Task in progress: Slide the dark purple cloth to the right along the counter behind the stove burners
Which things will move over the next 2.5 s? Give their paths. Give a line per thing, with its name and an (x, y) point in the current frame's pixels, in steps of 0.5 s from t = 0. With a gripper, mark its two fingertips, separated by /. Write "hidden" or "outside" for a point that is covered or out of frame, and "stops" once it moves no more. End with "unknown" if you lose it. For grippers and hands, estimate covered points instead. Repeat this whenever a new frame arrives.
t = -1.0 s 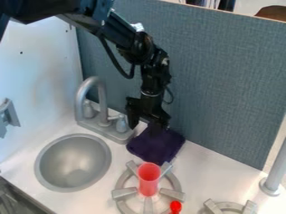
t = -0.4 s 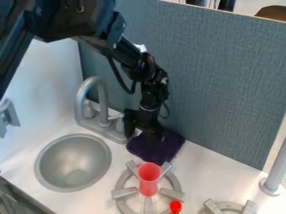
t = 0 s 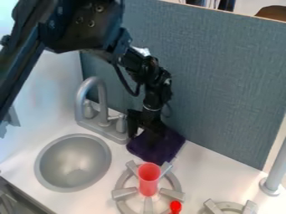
dark purple cloth: (156, 144) (155, 146) (162, 149) (181, 156) (201, 171) (206, 175)
black robot gripper: (131, 137)/(152, 145) (132, 142)/(154, 149) (139, 155)/(164, 159) (156, 157)/(180, 163) (171, 163)/(194, 173) (181, 173)/(205, 185)

